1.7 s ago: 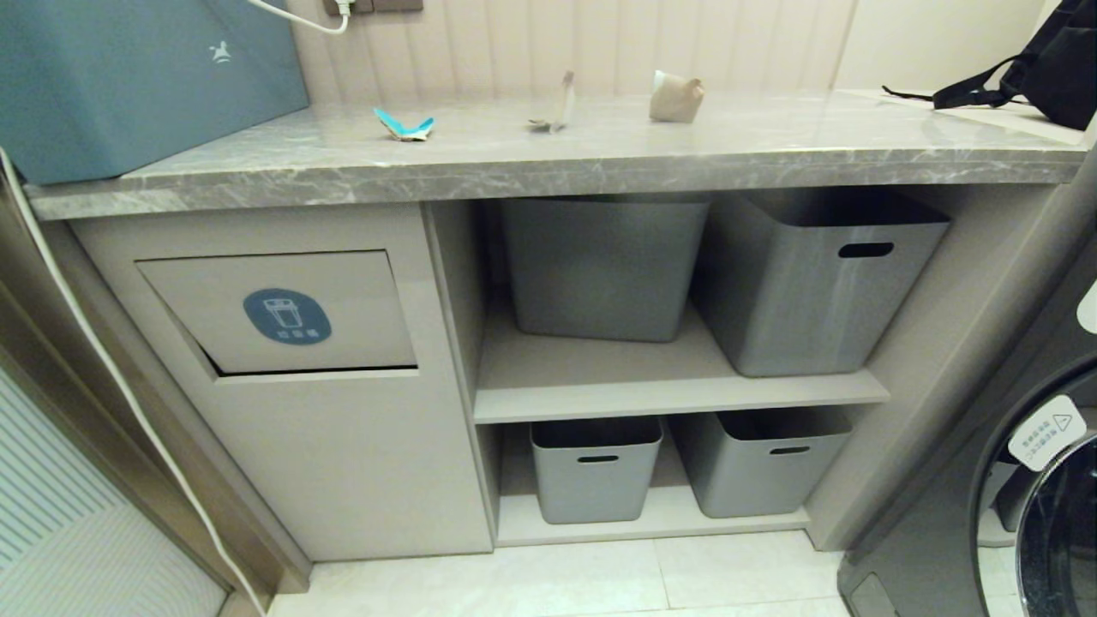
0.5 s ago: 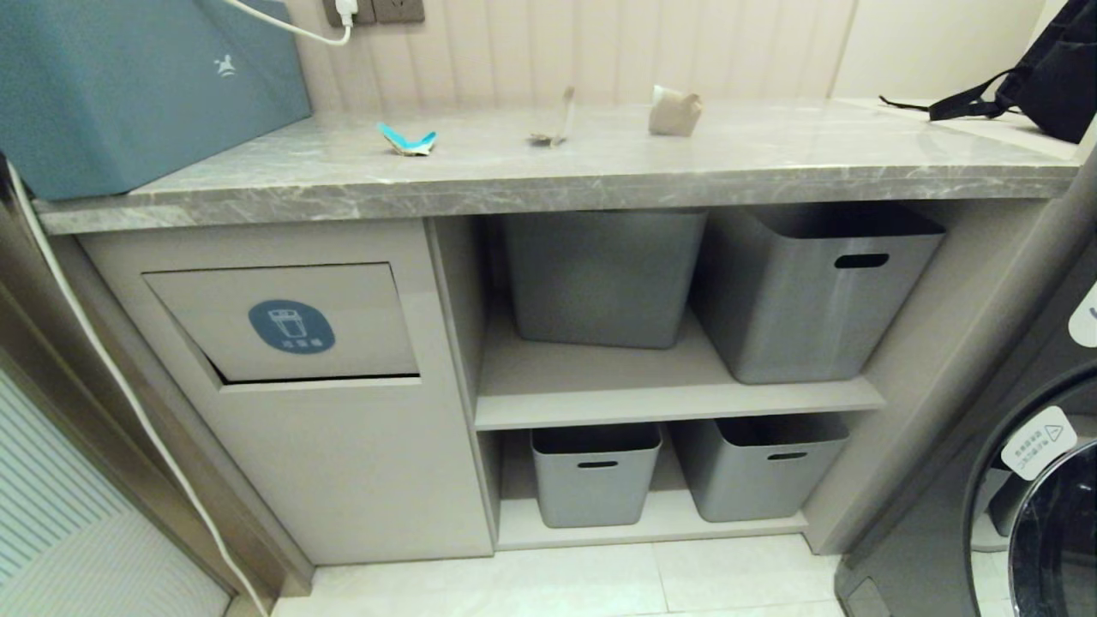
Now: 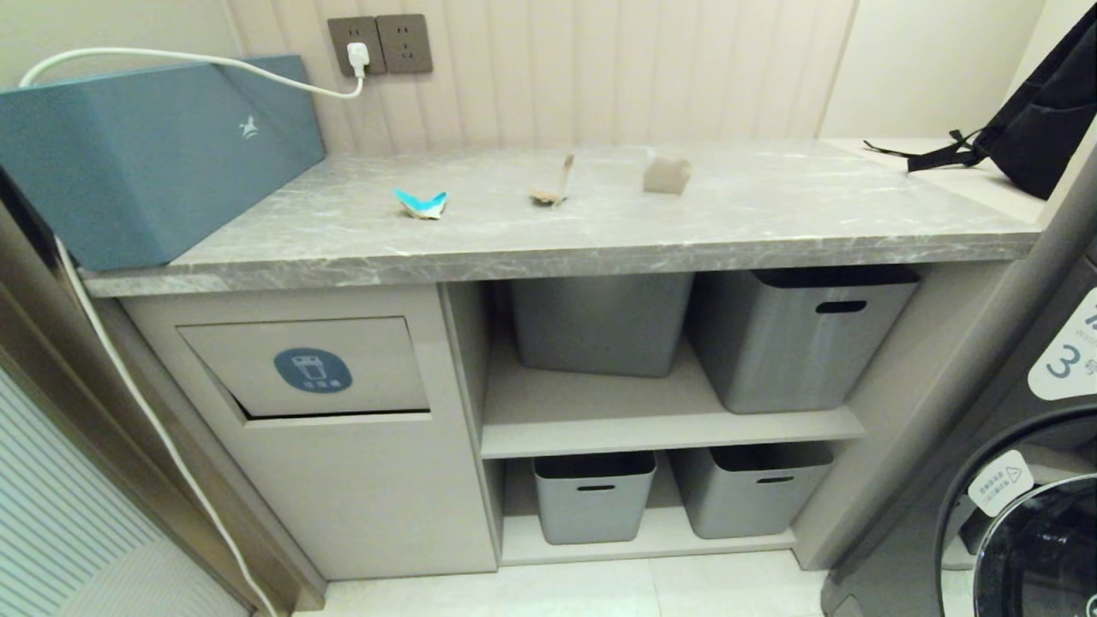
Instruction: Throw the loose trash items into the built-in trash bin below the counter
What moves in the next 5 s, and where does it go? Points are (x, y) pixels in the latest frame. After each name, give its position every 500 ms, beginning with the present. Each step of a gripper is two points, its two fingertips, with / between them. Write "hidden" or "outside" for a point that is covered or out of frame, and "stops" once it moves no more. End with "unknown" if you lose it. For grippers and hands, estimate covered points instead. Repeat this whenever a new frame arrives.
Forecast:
blue and white paper scrap: (422, 206) (432, 254) (441, 291) (445, 311) (449, 331) stops
bent brown cardboard scrap: (554, 187) (554, 237) (554, 275) (554, 296) (554, 316) stops
trash bin flap with blue logo: (308, 367) (326, 402) (339, 429) (346, 444) (354, 459) stops
robot's left gripper: outside outside outside outside outside (44, 553)/(71, 587) (282, 372)/(326, 360) (360, 351)/(416, 328) (399, 339)/(453, 325) (429, 338)/(481, 325) (432, 336)/(481, 324)

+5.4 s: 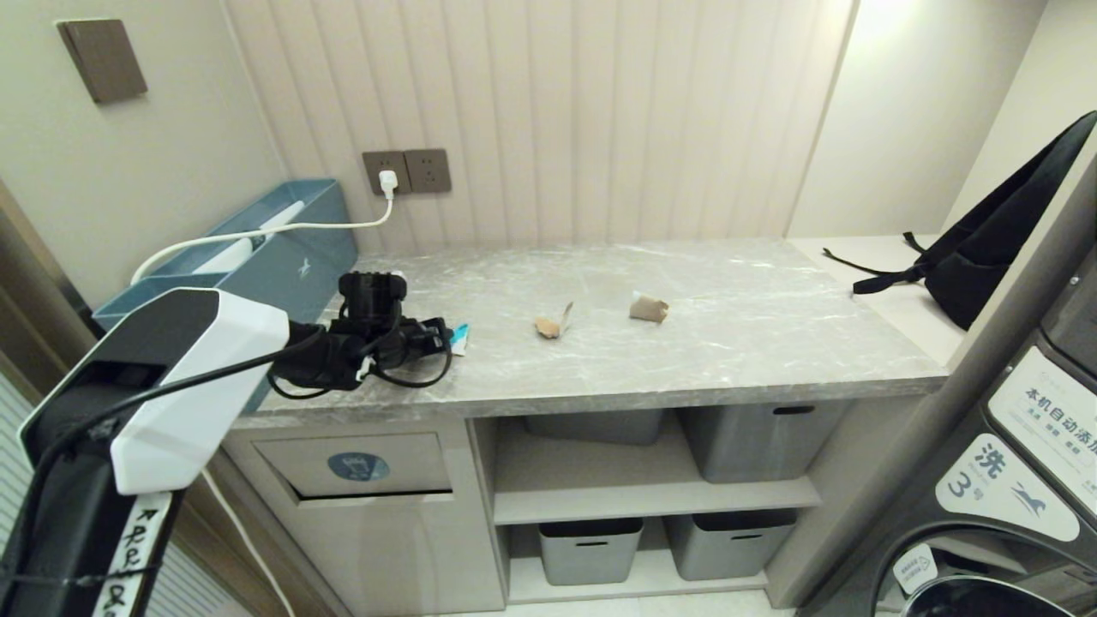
blue and white paper scrap: (451, 339) (446, 342) (419, 304) (302, 370) (193, 515) (184, 527) (208, 521) (251, 497) (293, 473) (308, 464) (319, 429)
bent brown cardboard scrap: (554, 324) (554, 324) (554, 324) (554, 324) (554, 324) (554, 319) (554, 294) (554, 249) (554, 204) (554, 150) (554, 115)
trash bin flap with blue logo: (357, 464) (357, 464) (357, 464) (357, 464) (357, 464) (355, 461) (346, 443) (329, 410) (312, 377) (292, 339) (279, 314)
robot's left gripper: (444, 335)/(468, 330) (451, 335)/(453, 334) (430, 290)/(431, 290) (282, 361)/(284, 361) (190, 494)/(192, 494) (178, 500)/(181, 501) (207, 499)/(209, 500) (259, 471)/(262, 471) (294, 456)/(296, 456) (309, 451)/(311, 451) (321, 418)/(323, 418)

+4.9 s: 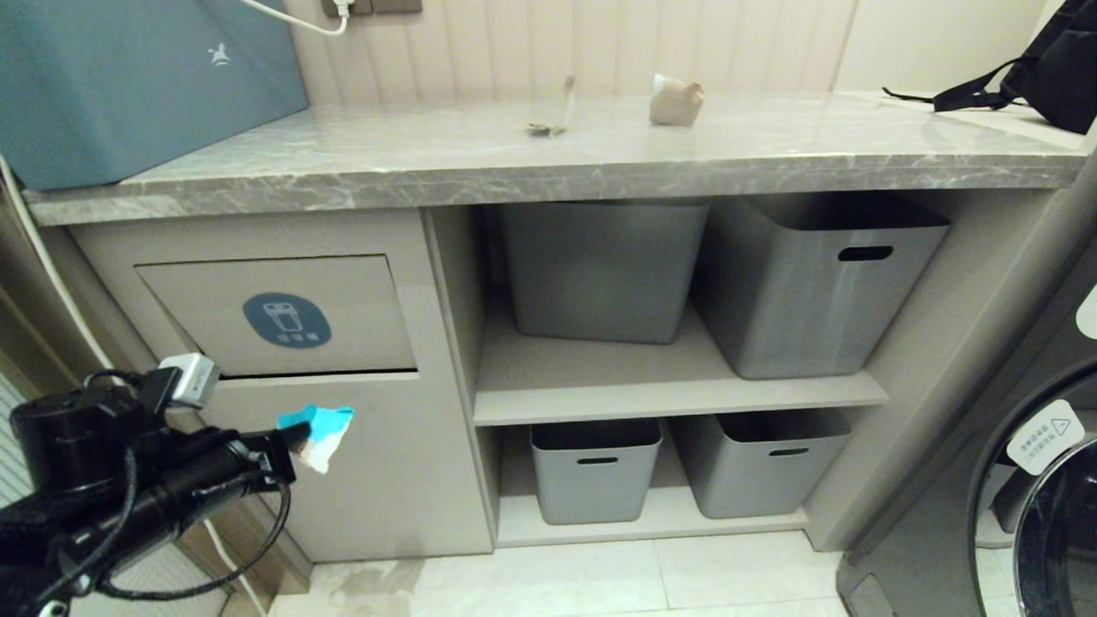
blue and white paper scrap: (317, 435) (335, 384) (360, 357) (371, 339) (375, 344) (377, 351) hidden hidden hidden hidden hidden
robot's left gripper: (319, 422)/(321, 422) (339, 375)/(340, 375) (364, 349)/(366, 348) (378, 331)/(380, 331) (371, 321)/(372, 321) (358, 322)/(378, 320) (347, 333)/(387, 328) (318, 354)/(367, 348) (266, 330)/(268, 330) (111, 507)/(113, 507) outside

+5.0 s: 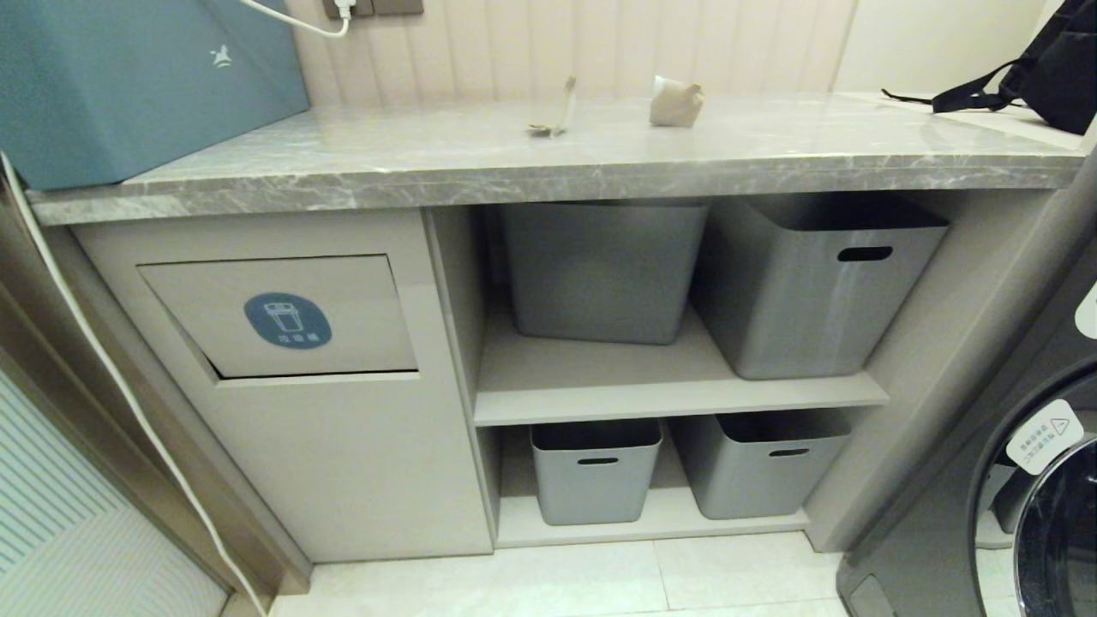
bent brown cardboard scrap: (554, 115) (554, 115) (554, 115) (554, 115) (554, 122) (554, 176) (554, 229) (554, 275) (554, 308) (554, 320) (554, 320)
trash bin flap with blue logo: (279, 315) (279, 315) (279, 315) (279, 315) (282, 320) (302, 358) (322, 396) (339, 429) (351, 453) (355, 463) (355, 463)
robot's left gripper: outside outside outside outside outside outside outside outside outside outside (321, 365)/(323, 365)

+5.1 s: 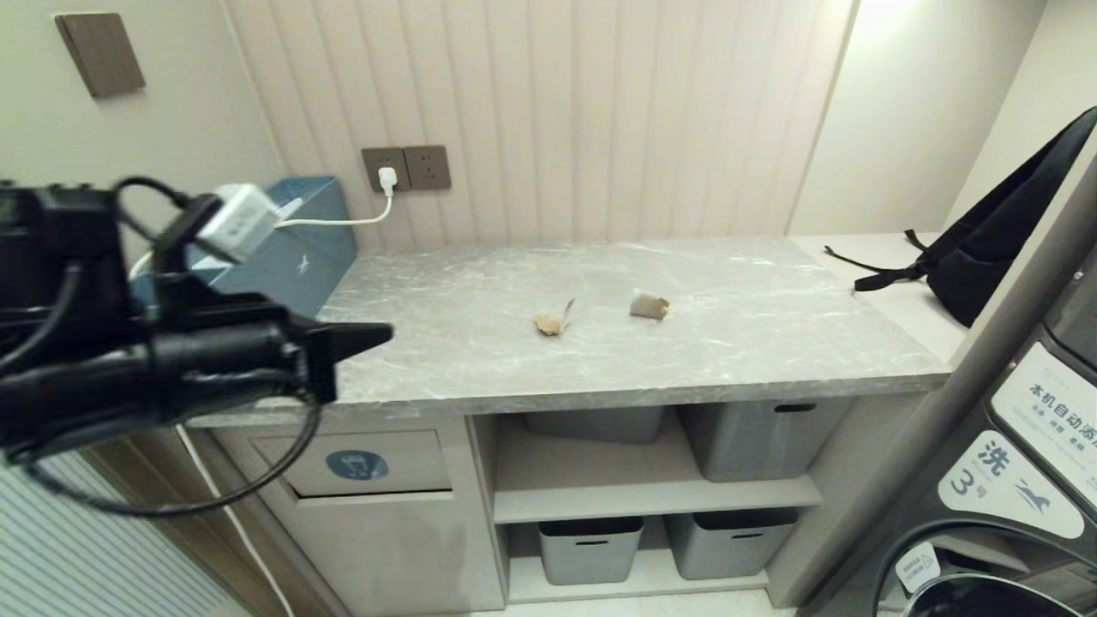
robot's left gripper: (404, 331)/(406, 332) (560, 296)/(562, 296) (573, 287)/(583, 291) (561, 288)/(600, 304) (555, 296)/(603, 317) (546, 303)/(597, 324) (567, 314)/(572, 316) (572, 317)/(573, 318) (555, 298)/(558, 299) (536, 278)/(570, 290) (542, 295)/(588, 315)

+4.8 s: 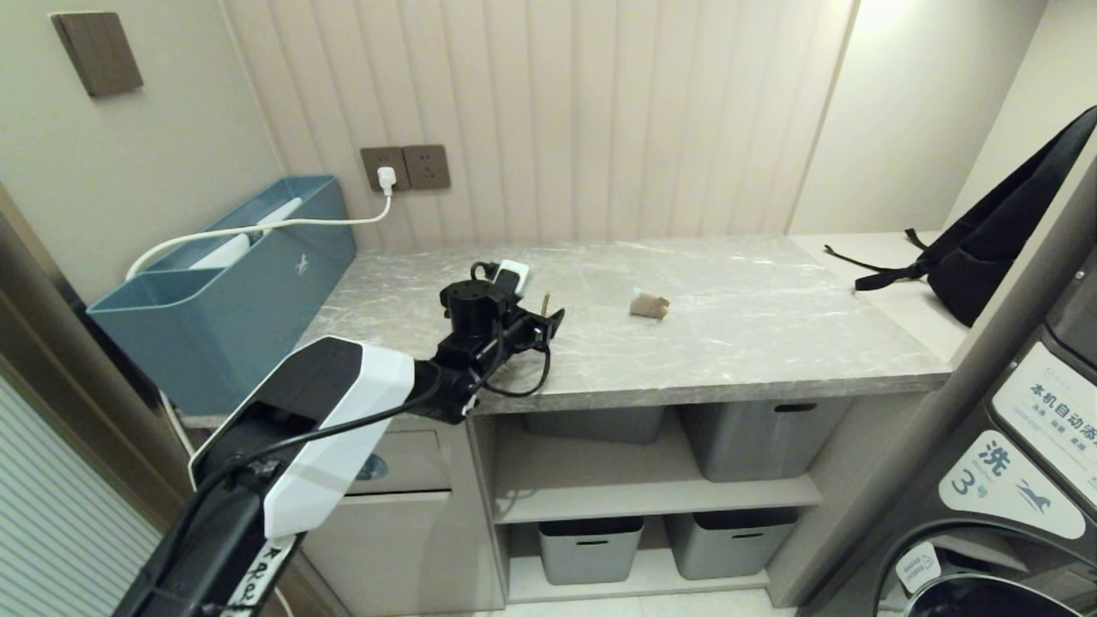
bent brown cardboard scrap: (535, 315) (535, 315) (537, 315) (540, 314) (539, 314) (539, 314) (538, 314) (538, 314) (538, 314) (536, 327) (533, 350)
trash bin flap with blue logo: (355, 463) (355, 463) (355, 463) (355, 463) (355, 463) (355, 463) (355, 463) (355, 463) (355, 463) (345, 483) (326, 518)
robot's left gripper: (539, 291)/(581, 309) (540, 304)/(588, 325) (544, 310)/(579, 324) (561, 319)/(562, 320) (560, 314)/(561, 314) (536, 319)/(537, 320) (509, 293)/(510, 293) (419, 256)/(421, 257) (305, 253)/(308, 252) (298, 251)/(301, 251) (310, 277)/(313, 277)

